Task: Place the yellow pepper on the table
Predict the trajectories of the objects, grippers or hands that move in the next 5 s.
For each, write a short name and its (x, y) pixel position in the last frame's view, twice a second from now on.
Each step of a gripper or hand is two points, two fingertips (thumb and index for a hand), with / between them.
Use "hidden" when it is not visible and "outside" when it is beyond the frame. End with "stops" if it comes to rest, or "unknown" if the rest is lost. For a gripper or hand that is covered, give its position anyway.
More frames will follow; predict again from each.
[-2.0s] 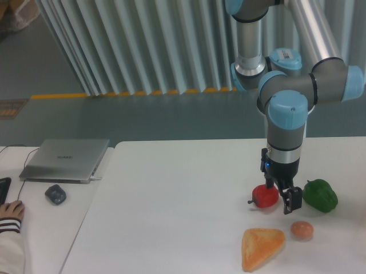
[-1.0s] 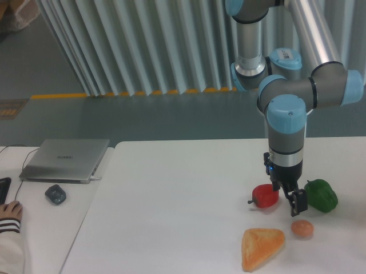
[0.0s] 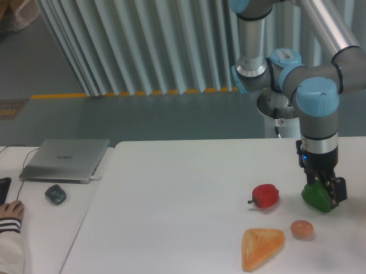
gripper: (335, 205)/(313, 184) (348, 206)/(328, 183) outside/(357, 183) outside outside outside outside outside outside outside outside

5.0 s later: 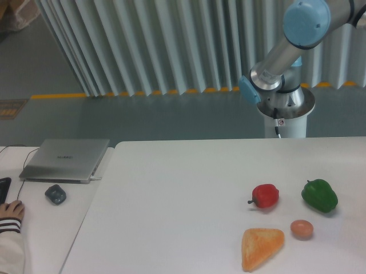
human hand: (1, 208)/(7, 203) (2, 209)/(9, 202) (2, 208)/(10, 200) (2, 208)/(9, 201) (1, 208)/(8, 203) (1, 208)/(8, 203) (1, 208)/(8, 203) (1, 208)/(8, 203) (3, 206)/(10, 200) (4, 203)/(12, 198) (6, 202)/(14, 196)

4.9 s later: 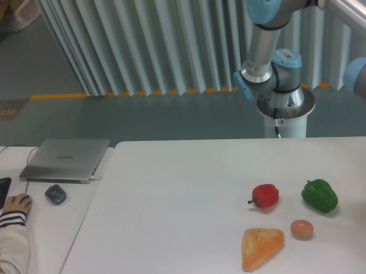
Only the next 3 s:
yellow bell pepper: hidden (346, 203) (304, 206) (276, 206) (268, 206) (266, 214) (266, 214)
gripper: outside (349, 209)/(335, 191) (304, 213)/(291, 196) (274, 212)/(265, 195) (268, 212)/(259, 193) (271, 217)/(258, 191) (295, 220)/(280, 196)

